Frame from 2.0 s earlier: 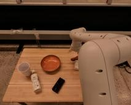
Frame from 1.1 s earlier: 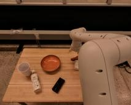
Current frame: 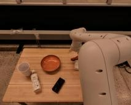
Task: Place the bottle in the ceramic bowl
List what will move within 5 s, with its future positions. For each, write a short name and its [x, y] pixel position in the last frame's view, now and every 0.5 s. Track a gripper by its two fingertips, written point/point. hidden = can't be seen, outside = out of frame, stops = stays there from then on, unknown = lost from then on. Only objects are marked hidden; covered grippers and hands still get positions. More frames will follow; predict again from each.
robot's right gripper: [69, 54]/[81, 58] [69, 54]/[81, 58] [69, 54]/[81, 58] [69, 54]/[81, 58] [69, 54]/[81, 58] [69, 54]/[81, 58] [68, 56]/[81, 59] [63, 68]/[77, 68] [57, 82]/[71, 77] [55, 87]/[69, 80] [55, 87]/[69, 80]

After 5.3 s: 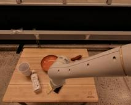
robot's right gripper: [49, 92]/[63, 83] [38, 93]/[53, 81] [32, 91]/[46, 79] [30, 91]/[44, 79] [30, 91]/[44, 79] [30, 90]/[44, 79] [28, 88]/[42, 79] [28, 88]/[41, 79] [27, 89]/[40, 79] [27, 89]/[40, 80] [30, 89]/[41, 81]

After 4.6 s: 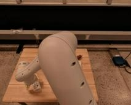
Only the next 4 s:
white plastic bottle: [35, 82] [35, 82] [38, 81] [42, 78] [45, 73] [47, 67] [47, 62] [49, 61] [49, 61]
robot's right gripper: [27, 89]/[41, 80] [31, 88]/[40, 82] [39, 85]/[40, 84] [42, 81]/[43, 81] [45, 75]/[45, 75] [46, 70]/[47, 70] [44, 66]/[51, 63] [43, 66]/[55, 61] [43, 66]/[56, 61]

